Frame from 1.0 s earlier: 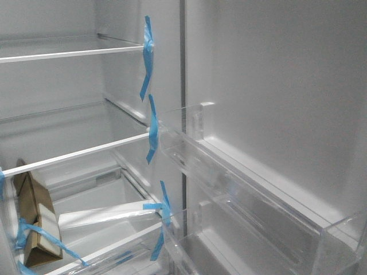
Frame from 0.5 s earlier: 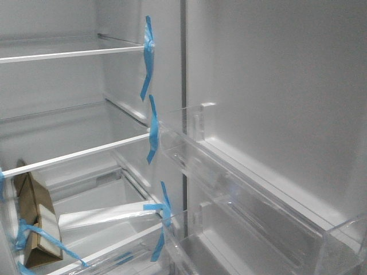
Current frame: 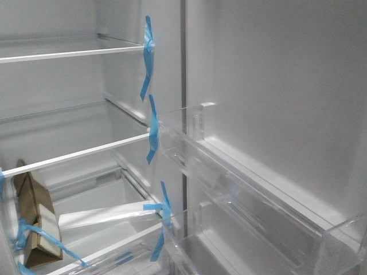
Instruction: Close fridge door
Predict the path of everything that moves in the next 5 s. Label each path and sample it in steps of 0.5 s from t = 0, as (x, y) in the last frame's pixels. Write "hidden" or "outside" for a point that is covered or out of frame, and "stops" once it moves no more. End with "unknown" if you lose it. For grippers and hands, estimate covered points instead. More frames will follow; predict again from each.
gray fridge door: (273, 140) (273, 140) (273, 140) (273, 140) (272, 140) (270, 140) (266, 140) (263, 140) (240, 140) (189, 140) (141, 135)

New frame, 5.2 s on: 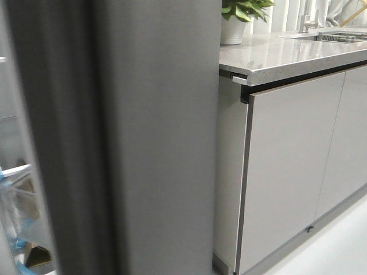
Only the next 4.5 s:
gray fridge door: (122, 133) (117, 134) (112, 135) (107, 136) stops

